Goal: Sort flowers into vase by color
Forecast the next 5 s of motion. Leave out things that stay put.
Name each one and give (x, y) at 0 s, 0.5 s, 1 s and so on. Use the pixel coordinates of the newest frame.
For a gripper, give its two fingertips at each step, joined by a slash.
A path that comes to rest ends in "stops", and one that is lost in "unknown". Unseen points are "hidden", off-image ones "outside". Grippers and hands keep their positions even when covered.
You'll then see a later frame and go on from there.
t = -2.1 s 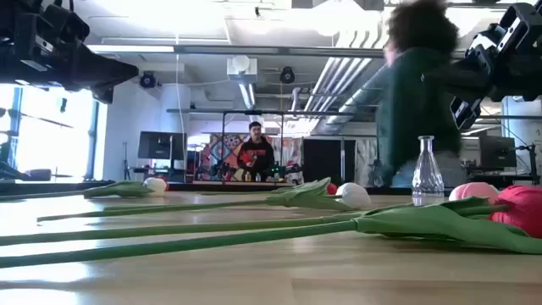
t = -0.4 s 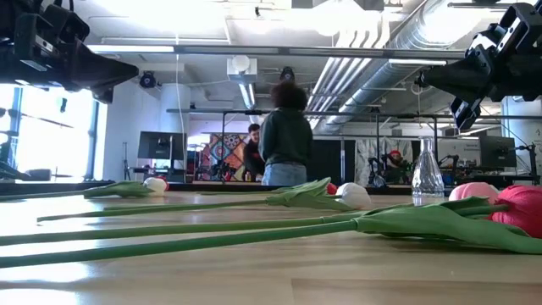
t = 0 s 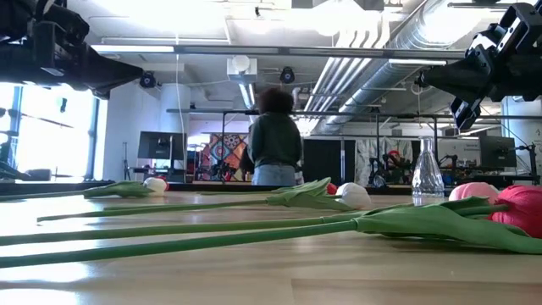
robot's left gripper: (146, 75)/(146, 75) (146, 56)/(146, 56) (148, 65)/(148, 65) (150, 71)/(150, 65) (165, 82)/(166, 72) (168, 73)/(170, 64) (155, 115)/(160, 111) (158, 144)/(163, 140) (175, 120)/(179, 115) (177, 118)/(182, 113) (187, 111)/(191, 106)
robot's right gripper: (423, 79)/(423, 79) (423, 78)/(423, 78) (415, 80)/(415, 80) (399, 44)/(399, 47) (359, 48)/(368, 71) (384, 70)/(399, 86) (423, 89)/(443, 102) (410, 108)/(430, 119) (377, 101)/(393, 113) (395, 89)/(411, 100) (378, 33)/(385, 47)

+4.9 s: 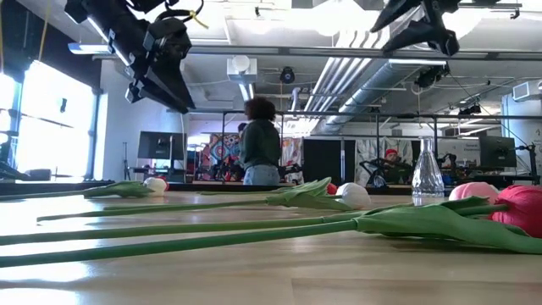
robot's left gripper: (187, 111)/(191, 106) (186, 112)/(190, 107) (182, 116)/(186, 111) (176, 119)/(181, 115) (188, 91)/(191, 85) (182, 84)/(185, 78) (140, 146)/(145, 144) (113, 172)/(119, 173) (112, 171)/(118, 172) (97, 181)/(102, 183) (99, 187)/(103, 188)
robot's right gripper: (373, 33)/(381, 50) (398, 51)/(404, 59) (412, 89)/(420, 94) (416, 102)/(426, 107) (442, 109)/(455, 112) (417, 126)/(430, 130) (356, 100)/(367, 108) (364, 62)/(368, 67) outside outside outside

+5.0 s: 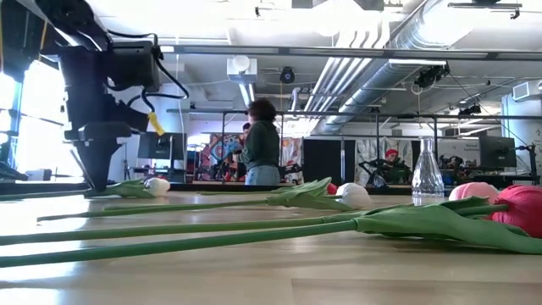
white tulip with green stem: (102, 191) (102, 191) (106, 191) (113, 186) (125, 166) (142, 129) (126, 102) (89, 80) (51, 59) (34, 38) hidden
robot's left gripper: (99, 187)/(103, 188) (99, 196)/(101, 197) (105, 195)/(106, 195) (112, 192)/(112, 192) (122, 176)/(122, 176) (143, 138)/(143, 138) (159, 90)/(159, 90) (149, 31)/(149, 31) outside outside outside

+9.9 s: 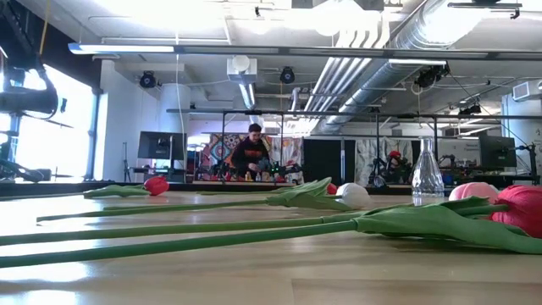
robot's left gripper: outside outside outside outside outside (258, 27)/(256, 9) (261, 100)/(260, 90) (258, 144)/(256, 140) (259, 175)/(258, 174) (270, 181)/(269, 180) (278, 196)/(279, 197)

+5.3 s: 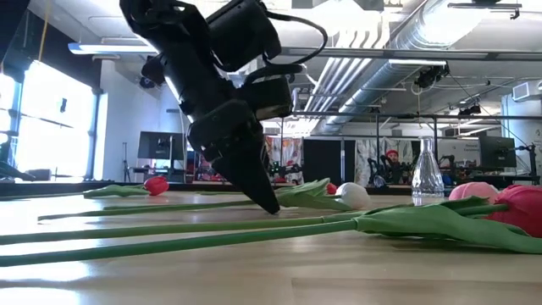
white tulip with green stem: (248, 202) (271, 201) (279, 102) hidden hidden hidden hidden (208, 41) (217, 38) (225, 33) (229, 27)
robot's left gripper: (275, 211)/(275, 212) (273, 203)/(273, 203) (291, 99)/(291, 99) outside outside outside outside outside outside outside outside

